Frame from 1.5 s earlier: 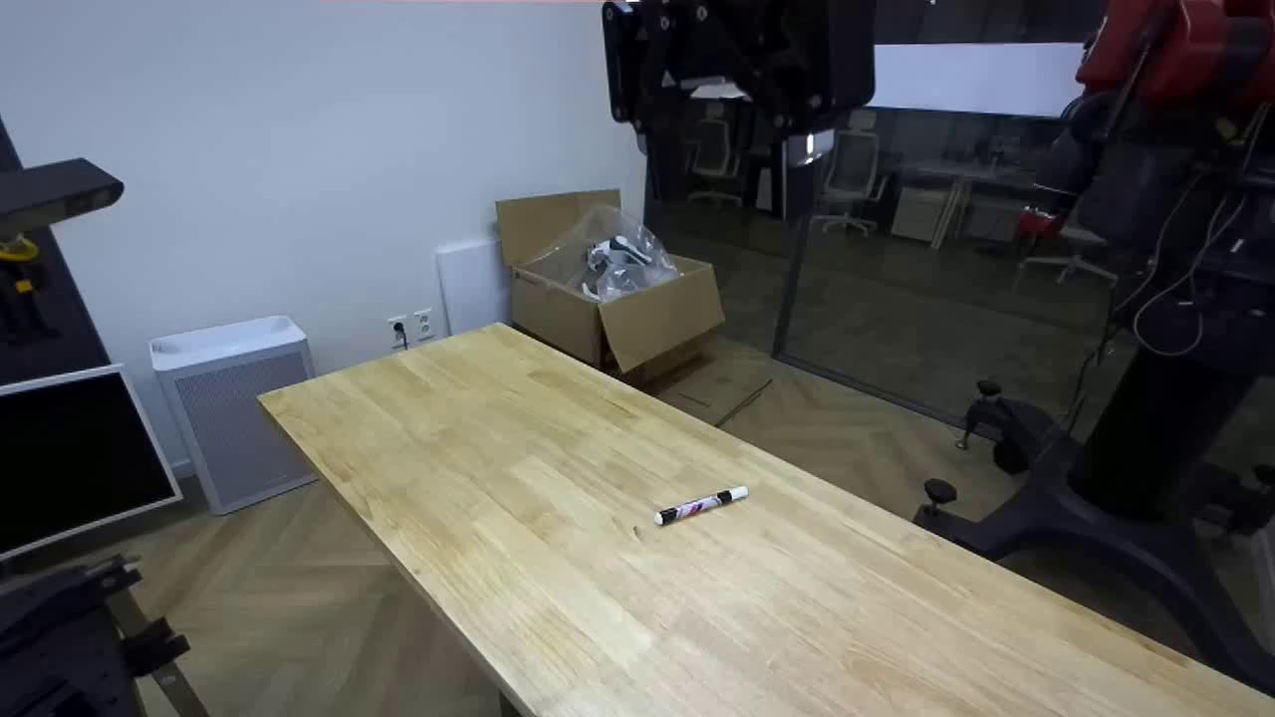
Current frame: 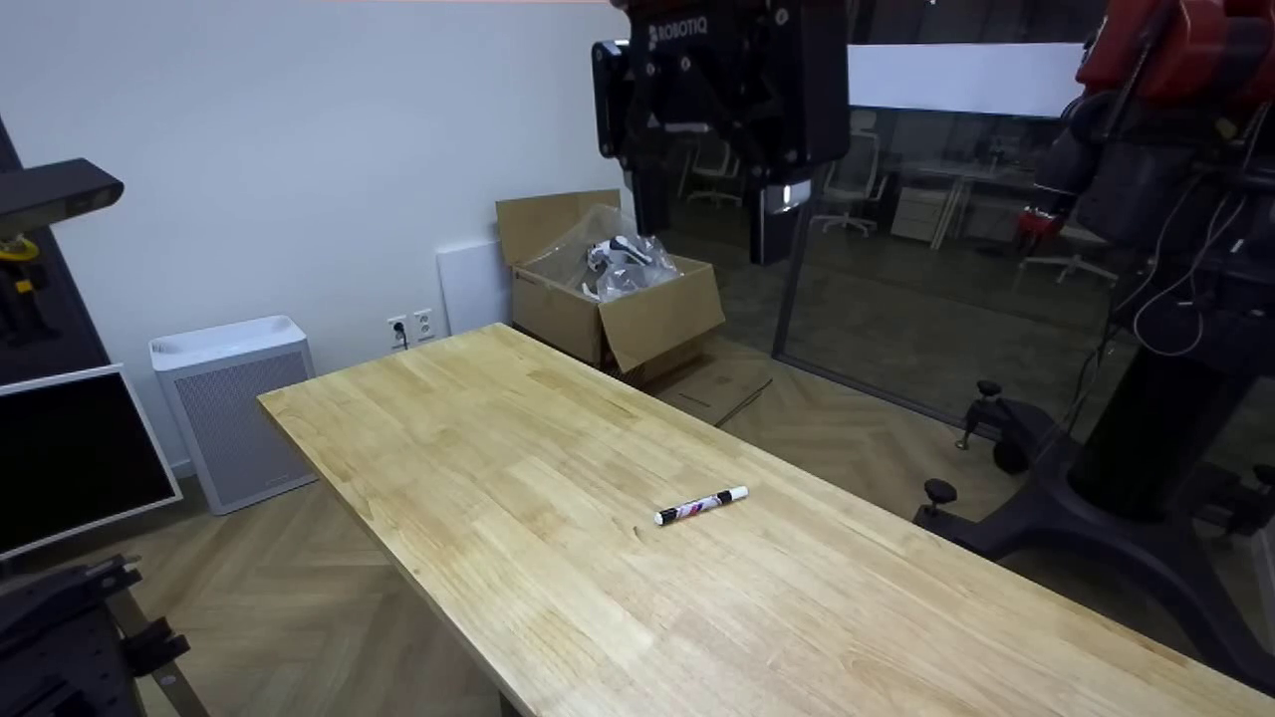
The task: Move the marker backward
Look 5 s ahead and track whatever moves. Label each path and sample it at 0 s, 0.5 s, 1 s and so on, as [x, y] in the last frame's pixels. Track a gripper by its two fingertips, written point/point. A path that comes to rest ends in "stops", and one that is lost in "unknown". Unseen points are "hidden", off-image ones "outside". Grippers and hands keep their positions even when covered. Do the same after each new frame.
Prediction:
gripper: [764, 261]/[658, 235] [649, 396]/[574, 346] [662, 408]/[585, 362] [666, 482]/[598, 444] [659, 520]/[599, 486] [679, 533]/[627, 492] [700, 545]/[662, 508] [699, 530]/[667, 494] [710, 529]/[683, 491] [705, 519]/[693, 498] [710, 519]/[705, 510]

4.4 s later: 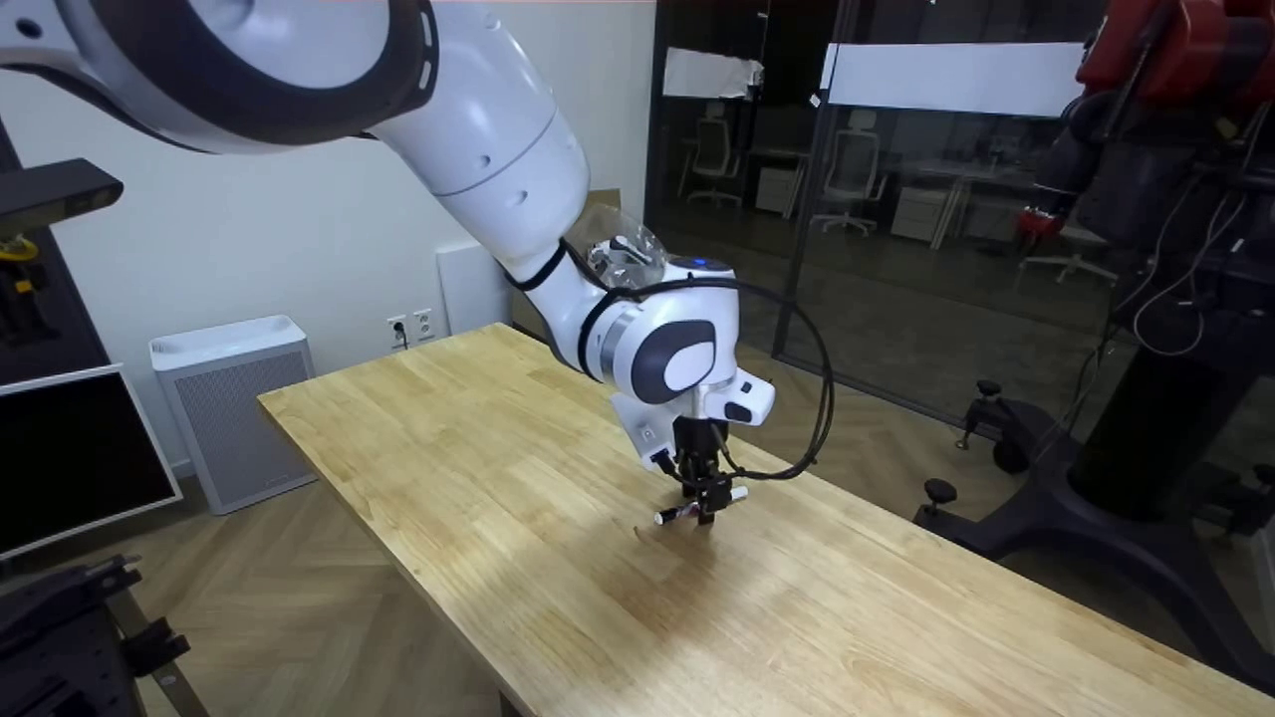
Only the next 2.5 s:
black and white marker: [701, 506] [704, 516] [700, 525] [643, 533] [590, 542] [558, 550]
gripper: [705, 523]/[690, 497] [709, 517]/[704, 508] [711, 534]/[705, 525] [678, 535]/[673, 526] [580, 556]/[576, 547] [569, 560]/[564, 546]

